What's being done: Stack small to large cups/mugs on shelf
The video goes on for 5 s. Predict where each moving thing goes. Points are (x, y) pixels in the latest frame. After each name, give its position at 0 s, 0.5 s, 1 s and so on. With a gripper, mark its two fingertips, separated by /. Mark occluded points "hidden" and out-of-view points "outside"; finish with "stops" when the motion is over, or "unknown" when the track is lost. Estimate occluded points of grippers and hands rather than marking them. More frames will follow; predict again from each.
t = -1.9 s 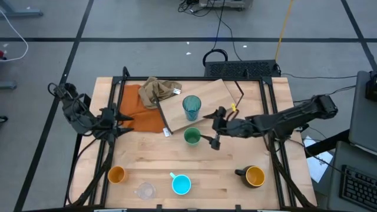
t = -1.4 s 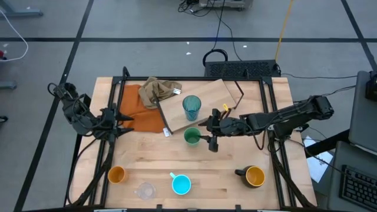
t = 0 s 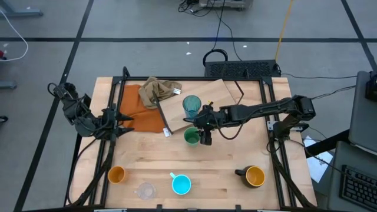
green plastic cup: (192, 137) (192, 137) (192, 137) (193, 137) (197, 140) (202, 138) (209, 123) (212, 112) (214, 105) stops
robot's right gripper: (195, 132)/(196, 124) (193, 132)/(194, 124) (192, 133)/(193, 125) (192, 135)/(193, 127) (196, 134)/(196, 133) (201, 130)/(201, 130) (210, 114)/(210, 114) (215, 99)/(215, 99) (215, 99)/(215, 99) (213, 97)/(213, 97) (212, 96)/(212, 96)

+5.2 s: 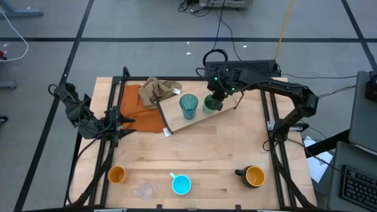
robot's right gripper: (212, 97)/(212, 97) (210, 98)/(210, 98) (210, 98)/(210, 98) (210, 97)/(210, 97) (210, 98)/(211, 96) (210, 98)/(211, 95) (208, 96)/(210, 92) (208, 90)/(210, 86) (236, 94)/(237, 88) (257, 110)/(257, 104) (249, 129)/(248, 123)

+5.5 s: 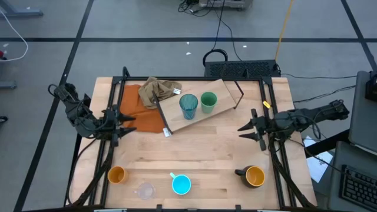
robot's left gripper: (137, 120)/(137, 129) (136, 118)/(137, 127) (136, 117)/(137, 126) (136, 114)/(137, 123) (136, 115)/(137, 124) (136, 115)/(137, 124) (137, 116)/(138, 125) (137, 115)/(139, 124) (137, 114)/(139, 122) stops
robot's right gripper: (239, 136)/(238, 131) (251, 141)/(250, 137) (260, 152)/(258, 148) (265, 155)/(262, 152) (250, 122)/(249, 118) (253, 80)/(255, 77) (281, 67)/(284, 65) (280, 103)/(281, 100) (274, 138)/(274, 136) (261, 132)/(259, 130) (261, 131)/(261, 130)

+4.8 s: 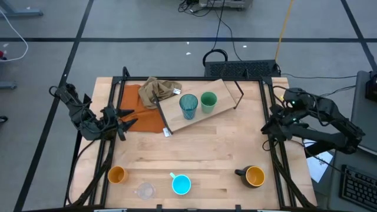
robot's left gripper: (135, 111)/(139, 119) (136, 111)/(139, 119) (135, 110)/(138, 118) (135, 111)/(139, 119) (136, 112)/(139, 120) (135, 111)/(139, 119) (135, 110)/(138, 118) (131, 104)/(136, 111) (130, 103)/(135, 109) (130, 103)/(135, 109) (132, 105)/(136, 112)
robot's right gripper: (261, 133)/(261, 131) (265, 125)/(265, 124) (278, 123)/(278, 122) (284, 126)/(285, 125) (281, 124)/(280, 121) (272, 120)/(271, 113) (263, 127)/(263, 120) (263, 138)/(260, 132) (260, 154)/(255, 148) (255, 166)/(250, 158) (255, 174)/(250, 166)

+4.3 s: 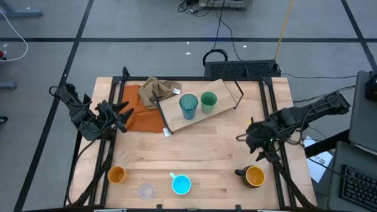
black mug with yellow interior: (252, 177) (252, 177) (252, 177) (252, 177) (252, 177) (251, 177) (249, 173) (241, 149) (234, 126) (229, 109) (230, 101)
robot's left gripper: (130, 103)/(135, 109) (131, 104)/(136, 111) (132, 105)/(136, 112) (132, 105)/(136, 112) (132, 105)/(136, 112) (132, 105)/(136, 112) (132, 105)/(136, 112) (133, 107)/(137, 114) (134, 109)/(138, 116) stops
robot's right gripper: (256, 161)/(251, 154) (255, 174)/(250, 166) (254, 172)/(250, 165) (252, 174)/(249, 166) (252, 173)/(249, 167) (251, 170)/(251, 169) (248, 166)/(248, 165) (241, 145)/(241, 145) (236, 115)/(236, 115) (232, 100)/(232, 99) (234, 91)/(234, 91)

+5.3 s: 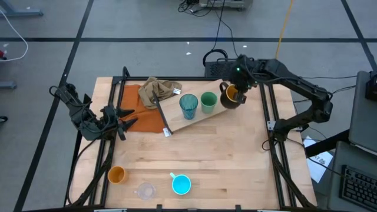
robot's right gripper: (235, 87)/(235, 86) (232, 87)/(232, 87) (233, 82)/(233, 82) (231, 86)/(231, 86) (229, 89)/(229, 89) (227, 91)/(227, 91) (227, 90)/(227, 90) (227, 91)/(227, 90) (227, 90)/(227, 89) (226, 89)/(227, 86) (226, 87)/(227, 83)

